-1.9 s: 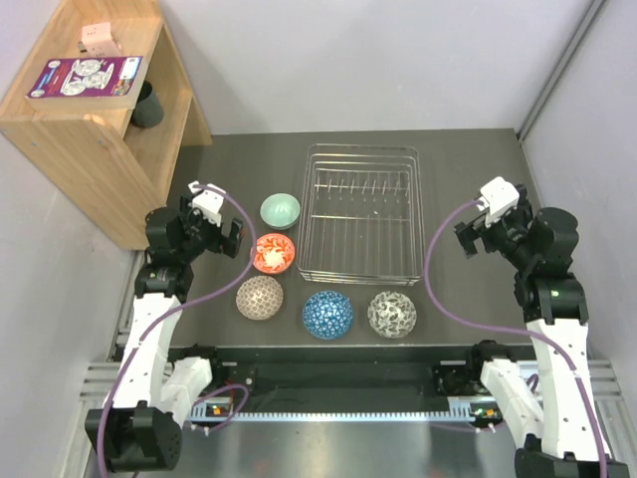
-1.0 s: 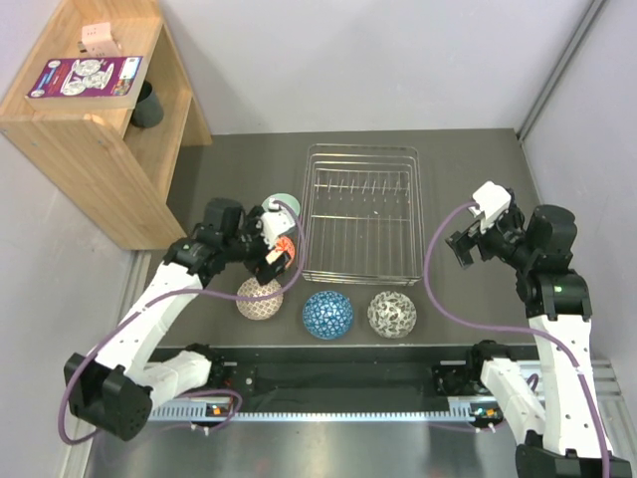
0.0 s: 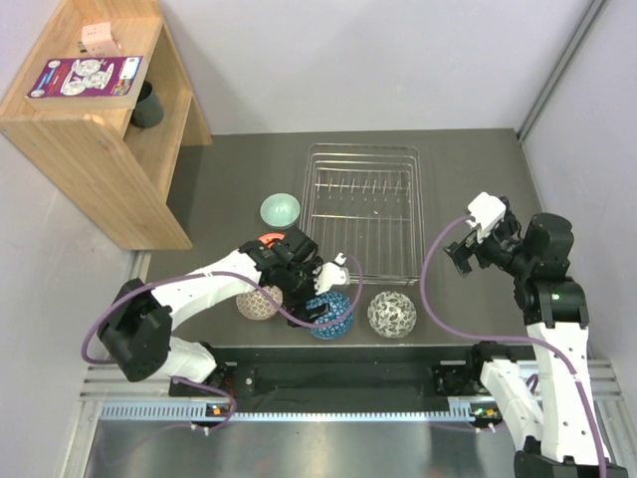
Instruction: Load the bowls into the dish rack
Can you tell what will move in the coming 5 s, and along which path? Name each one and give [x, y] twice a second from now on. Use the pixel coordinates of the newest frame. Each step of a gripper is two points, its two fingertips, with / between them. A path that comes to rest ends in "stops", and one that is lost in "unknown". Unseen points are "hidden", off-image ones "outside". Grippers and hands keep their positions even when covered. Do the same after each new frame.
blue patterned bowl with red-and-white exterior: [327, 315] [327, 315] [323, 320] [322, 305] [334, 263] [347, 242] [350, 222] stops
robot's left gripper: [307, 294]/[311, 325] [316, 292]/[320, 313] [322, 303]/[322, 303] [321, 290]/[321, 290] [331, 236]/[331, 236] [343, 215]/[343, 215] [343, 200]/[343, 200] stops
robot's right gripper: [446, 246]/[476, 217] [445, 248]/[476, 219] [445, 248]/[476, 219] [435, 244]/[460, 213] [411, 219]/[417, 196] [372, 215]/[373, 195] [363, 227]/[364, 211] [360, 232]/[358, 219] [360, 232]/[357, 221] [358, 230]/[357, 224] [357, 226]/[356, 220]

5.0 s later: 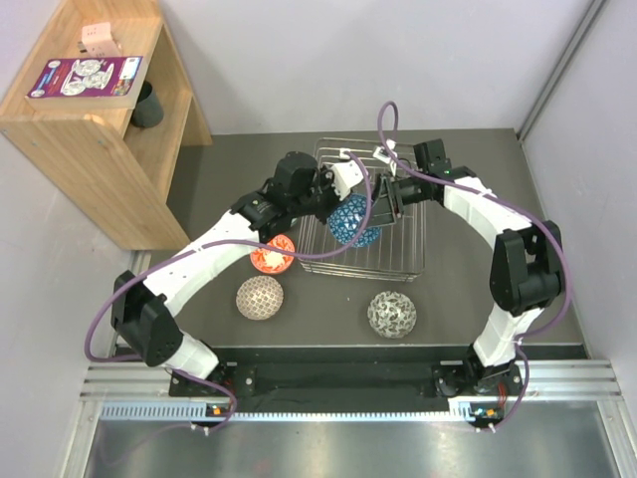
blue patterned bowl with red-and-white exterior: [354, 221] [355, 216] [365, 198] [404, 163] [416, 158] hidden [400, 186] [398, 190] [395, 193] [394, 196] [394, 199]
robot's left gripper: [346, 199]/[347, 201] [334, 179]/[354, 209] [288, 167]/[315, 186] [292, 185]/[317, 203] [297, 185]/[312, 196] [304, 197]/[312, 204] [306, 210]/[312, 215] [305, 212]/[310, 215] [305, 212]/[313, 218] stops
robot's right gripper: [357, 226]/[355, 221] [355, 223]/[357, 218] [363, 203]/[376, 198] [394, 168]/[415, 162] [408, 163]/[431, 158] [400, 168]/[423, 161] [399, 187]/[421, 179] [394, 192]/[416, 184] [391, 197]/[412, 189] [383, 198]/[409, 187] [379, 199]/[410, 185]

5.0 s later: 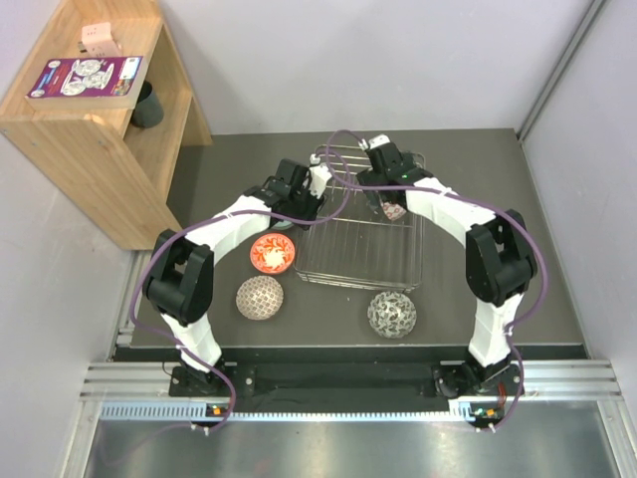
robot's left gripper: [304, 214]/[314, 222] [304, 216]/[314, 223] [304, 216]/[314, 224] [302, 218]/[317, 230] [294, 214]/[318, 233] [320, 184]/[342, 214] [359, 282]/[359, 316] [363, 315]/[360, 346] [362, 318]/[360, 346] [359, 303]/[362, 333] [359, 295]/[366, 324]
robot's right gripper: [379, 198]/[409, 184] [383, 178]/[415, 165] [448, 157]/[483, 152] [429, 166]/[461, 159] [417, 161]/[449, 153] [438, 149]/[474, 141] [441, 192]/[478, 178] [442, 199]/[478, 184] [440, 201]/[475, 185] [438, 202]/[473, 186] [435, 243]/[462, 219]

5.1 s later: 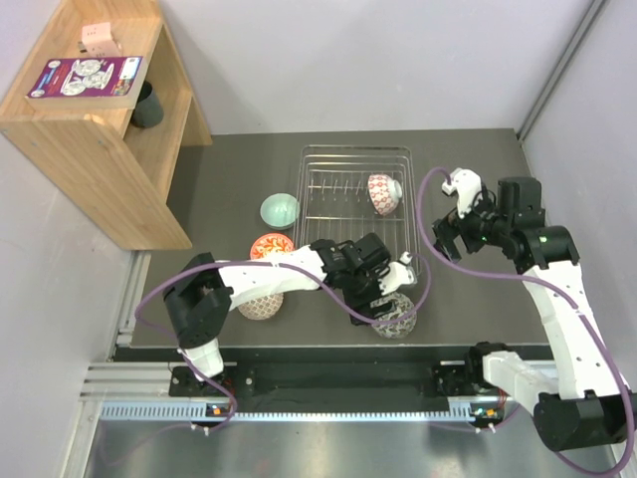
black-and-white floral bowl with pink exterior: [392, 314] [392, 314] [383, 316] [383, 321] [377, 320] [364, 279] [353, 241] [354, 229] stops
robot's left gripper: [362, 294]/[369, 323] [369, 293]/[377, 320] [371, 298]/[379, 320] [375, 307]/[376, 310] [369, 310]/[370, 313] [358, 261]/[359, 265] [340, 212]/[342, 216] [346, 211]/[347, 215] stops
robot's right gripper: [436, 245]/[463, 220] [436, 246]/[463, 221] [436, 249]/[462, 224] [434, 248]/[461, 223] [441, 228]/[475, 204] [432, 203]/[467, 184] [395, 202]/[410, 187] [373, 215]/[380, 198] [363, 232]/[369, 216] [362, 236]/[364, 223] [361, 232]/[363, 223]

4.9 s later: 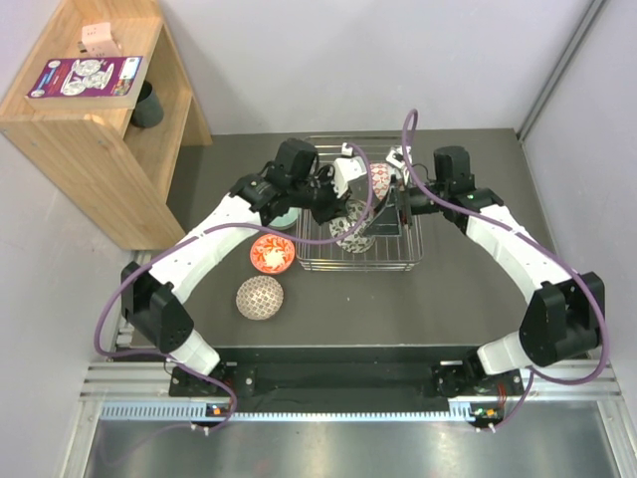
black-and-white floral bowl with pink exterior: [353, 226] [352, 225] [355, 220] [370, 182] [372, 161] hidden hidden hidden hidden [330, 181] [330, 182]
robot's left gripper: [348, 210]/[350, 213] [348, 207]/[353, 216] [322, 183]/[340, 209] [273, 176]/[299, 196] [273, 197]/[297, 216] [286, 216]/[305, 235] [301, 229]/[316, 250] [282, 212]/[303, 232] [274, 208]/[297, 228] [266, 212]/[290, 232] [242, 207]/[270, 222]
robot's right gripper: [361, 232]/[363, 223] [359, 231]/[362, 222] [359, 227]/[366, 220] [364, 187]/[379, 180] [358, 175]/[379, 169] [339, 163]/[361, 154] [332, 169]/[353, 160] [326, 178]/[347, 167] [323, 184]/[343, 173] [317, 189]/[341, 174] [318, 183]/[345, 167]

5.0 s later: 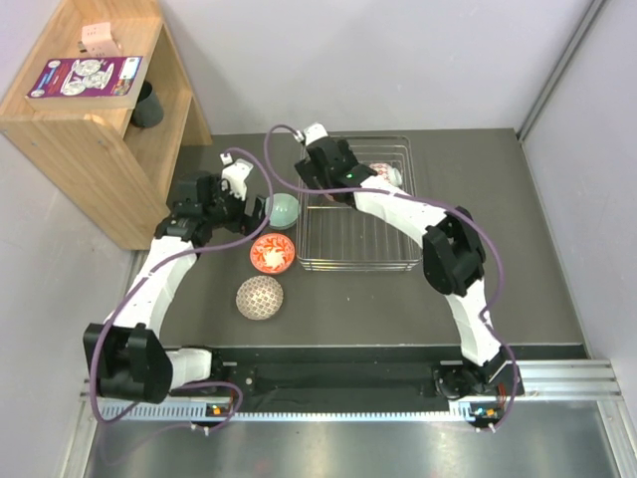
mint green bowl: [280, 211] [280, 211] [280, 211] [280, 212] [276, 200] [282, 182] [308, 201] [317, 205] [315, 199] stops
robot's left gripper: [241, 207]/[269, 222] [247, 213]/[273, 224] [250, 203]/[274, 212] [271, 212]/[273, 213] [267, 200]/[268, 200] [277, 161]/[277, 161] [309, 188]/[310, 189] [314, 187]/[314, 188] [311, 182]/[312, 182] [311, 181]/[312, 181] [309, 174]/[316, 184]
robot's right gripper: [319, 181]/[346, 165] [328, 158]/[360, 142] [345, 155]/[377, 139] [364, 153]/[396, 137] [349, 160]/[379, 145] [332, 178]/[347, 171] [328, 183]/[336, 179] [324, 198]/[329, 193] [323, 205]/[326, 200] [323, 203]/[323, 201] [321, 207]/[321, 204]

